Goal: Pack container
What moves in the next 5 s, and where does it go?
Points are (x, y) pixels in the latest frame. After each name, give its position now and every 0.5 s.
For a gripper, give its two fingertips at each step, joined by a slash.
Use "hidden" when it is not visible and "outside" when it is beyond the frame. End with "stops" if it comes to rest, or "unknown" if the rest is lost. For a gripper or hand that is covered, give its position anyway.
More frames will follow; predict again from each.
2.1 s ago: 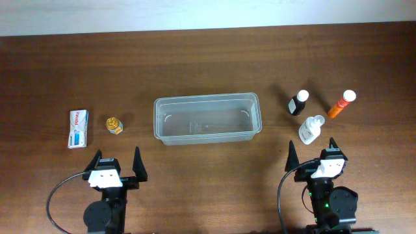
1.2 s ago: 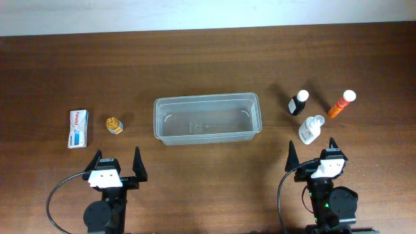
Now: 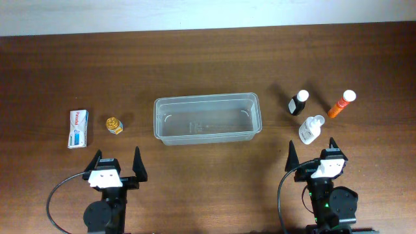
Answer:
robot's right gripper: (293, 142)/(326, 140) (293, 142)/(326, 140) (292, 142)/(326, 140) (286, 144)/(319, 138) (296, 102)/(333, 97) (306, 91)/(343, 91) (295, 114)/(325, 115) (290, 128)/(320, 130) (296, 129)/(319, 131) (304, 129)/(313, 130) (306, 130)/(312, 131)

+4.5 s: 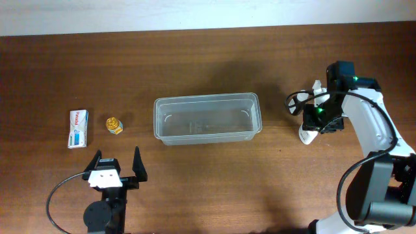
white plastic bottle: (311, 129) (310, 134) (304, 132) (279, 114) (249, 107) (246, 113) (244, 114) stops
robot's right gripper: (304, 129)/(313, 130) (306, 130)/(312, 130) (309, 131)/(315, 131) (277, 113)/(283, 112) (247, 110)/(254, 108) (242, 112)/(249, 111) (239, 114)/(246, 114) (238, 112)/(245, 112) (237, 112)/(248, 112) (235, 108)/(249, 108) (251, 80)/(279, 80)

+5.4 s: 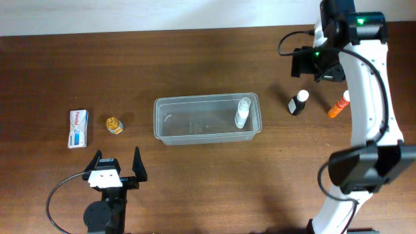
dark bottle with white cap: (298, 103) (298, 103) (298, 103) (299, 100) (302, 96) (305, 92) hidden hidden hidden hidden (227, 117)
robot's right gripper: (293, 74)/(321, 77) (288, 94)/(308, 96) (286, 103)/(304, 105) (295, 105)/(301, 105) (296, 107)/(301, 107) (298, 91)/(304, 91) (238, 92)/(244, 90) (217, 106)/(223, 104) (219, 112)/(225, 110) (222, 115)/(227, 114) (221, 115)/(227, 115)

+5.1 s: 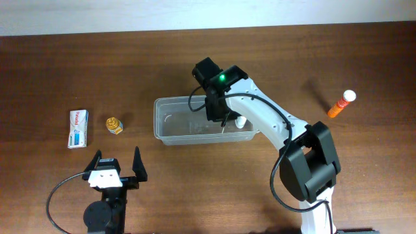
robot's right gripper: (222, 117)/(228, 116) (225, 115)/(231, 114) (224, 115)/(232, 114) (222, 115)/(233, 114) (225, 99)/(237, 98) (251, 57)/(276, 56) (319, 66)/(353, 77) (360, 76)/(391, 94) (339, 84)/(369, 97) (332, 85)/(359, 97) (327, 95)/(349, 104)

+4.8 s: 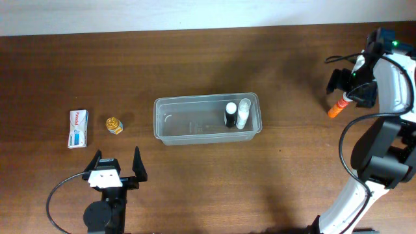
orange tube with white cap: (342, 104) (342, 104) (340, 105) (338, 106) (331, 103) (323, 100) (316, 92) (288, 98) (262, 113) (253, 119) (250, 121)
robot's right gripper: (327, 93)/(352, 104) (331, 96)/(346, 103) (334, 99)/(341, 102) (333, 102)/(339, 104) (329, 101)/(335, 104) (315, 100)/(321, 102) (313, 88)/(319, 90) (289, 93)/(297, 92) (259, 107)/(266, 106) (252, 117)/(259, 115) (248, 122)/(254, 120)

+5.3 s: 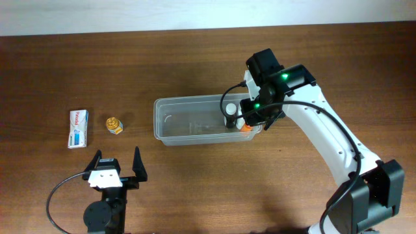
robot's left gripper: (101, 151)/(136, 148) (101, 151)/(136, 148) (101, 151)/(136, 148) (101, 151)/(136, 148) (101, 151)/(136, 148) (101, 151)/(136, 148) (101, 151)/(136, 148) (101, 151)/(136, 148) (104, 143)/(142, 146) (98, 111)/(136, 109) (88, 109)/(123, 97)
robot's right gripper: (248, 121)/(254, 120) (251, 119)/(258, 118) (244, 120)/(251, 118) (242, 120)/(248, 119) (241, 122)/(251, 120) (239, 112)/(258, 108) (274, 80)/(313, 80) (334, 76)/(373, 89) (338, 76)/(376, 90) stops

